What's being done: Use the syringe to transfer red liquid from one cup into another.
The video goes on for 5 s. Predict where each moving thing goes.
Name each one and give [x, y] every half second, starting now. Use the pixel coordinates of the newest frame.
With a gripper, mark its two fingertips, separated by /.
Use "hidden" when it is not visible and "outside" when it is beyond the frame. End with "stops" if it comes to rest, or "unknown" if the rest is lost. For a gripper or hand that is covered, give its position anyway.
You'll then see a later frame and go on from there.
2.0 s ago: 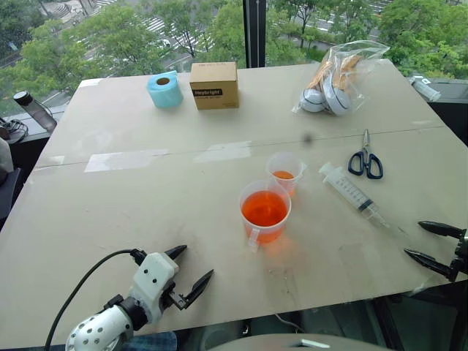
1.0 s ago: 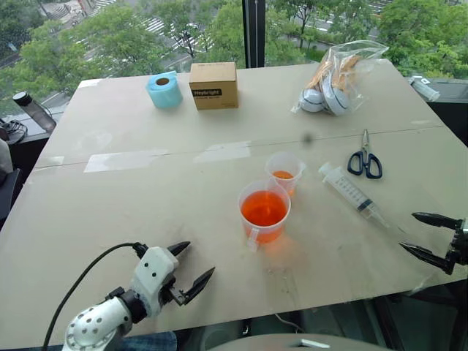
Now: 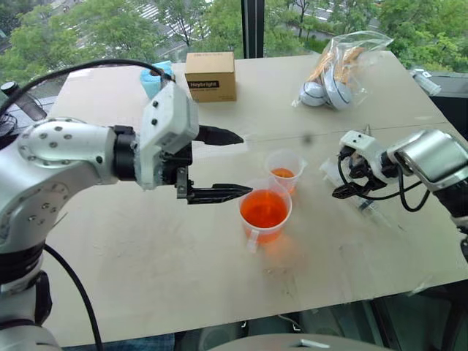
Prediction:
clear plastic syringe: [352, 194] [351, 194] [343, 182] [308, 122] [286, 113] [276, 149] [273, 161] [273, 160] [271, 171] [271, 172] [270, 175]
left gripper: [244, 141]/[254, 189] [243, 143]/[254, 189] [237, 135]/[246, 181] [221, 86]/[227, 132] [217, 65]/[222, 111] [248, 89]/[252, 136] [269, 100]/[271, 148] [279, 112]/[282, 157] [279, 116]/[282, 161] [282, 128]/[284, 161] [282, 137]/[283, 157]
right gripper: [348, 174]/[332, 195] [340, 166]/[323, 186] [334, 157]/[320, 170] [311, 96]/[291, 107] [295, 89]/[272, 99] [283, 129]/[262, 145] [279, 142]/[258, 160] [278, 141]/[258, 159] [276, 151]/[257, 170] [276, 152]/[257, 172] [275, 155]/[256, 175]

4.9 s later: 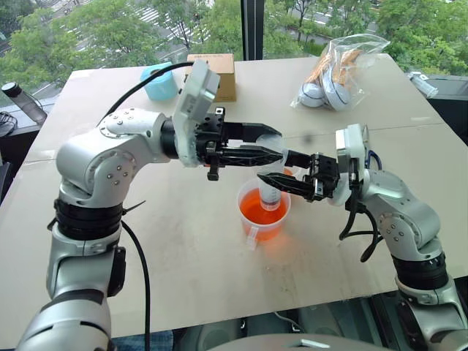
clear plastic syringe: [271, 174] [268, 177] [269, 173] [271, 169] [273, 168] [274, 166] [274, 165] [264, 170] [269, 154] [277, 140] [285, 126]
left gripper: [282, 135]/[284, 156] [279, 142]/[279, 162] [282, 137]/[283, 158] [286, 133]/[287, 154] [289, 129]/[291, 150] [292, 126]/[295, 146] [292, 122]/[295, 142] [291, 82]/[299, 120] [284, 45]/[299, 82] [274, 24]/[291, 55] [263, 4]/[284, 27]
right gripper: [276, 154]/[257, 175] [273, 156]/[253, 176] [275, 152]/[255, 172] [277, 148]/[257, 168] [279, 149]/[259, 167] [280, 151]/[260, 169] [279, 152]/[259, 169] [270, 159]/[251, 178] [276, 145]/[255, 162] [284, 132]/[262, 146] [292, 118]/[268, 131]

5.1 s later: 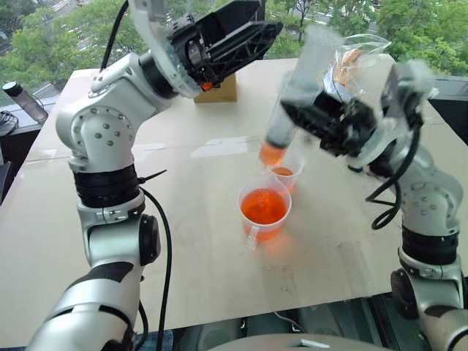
clear plastic syringe: [297, 97] [303, 107] [295, 116] [294, 119] [292, 121] [292, 123] [295, 123] [297, 123] [299, 124] [295, 132] [288, 141]
left gripper: [261, 3]/[283, 26] [279, 8]/[301, 31] [301, 59]/[317, 91] [311, 67]/[318, 83] [309, 72]/[317, 88] [307, 77]/[315, 93] [309, 78]/[316, 94] [310, 79]/[318, 95] [312, 80]/[320, 96] [310, 75]/[321, 94] [302, 54]/[320, 80]
right gripper: [304, 91]/[280, 102] [309, 97]/[287, 108] [301, 107]/[279, 119] [299, 110]/[279, 124] [298, 112]/[278, 124] [298, 112]/[277, 124] [300, 109]/[279, 121] [302, 107]/[281, 119] [305, 106]/[283, 118] [302, 113]/[280, 125] [296, 119]/[275, 132]

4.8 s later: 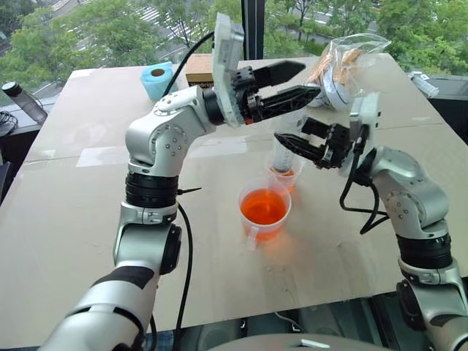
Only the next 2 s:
clear plastic syringe: [287, 143] [289, 137] [342, 110] [352, 193] [352, 196]
left gripper: [306, 66]/[321, 89] [297, 36]/[318, 65] [219, 21]/[247, 46] [179, 144]/[201, 168] [192, 178]/[213, 204]
right gripper: [295, 121]/[274, 134] [297, 116]/[276, 129] [358, 85]/[335, 97] [342, 169]/[329, 184] [355, 156]/[341, 181]

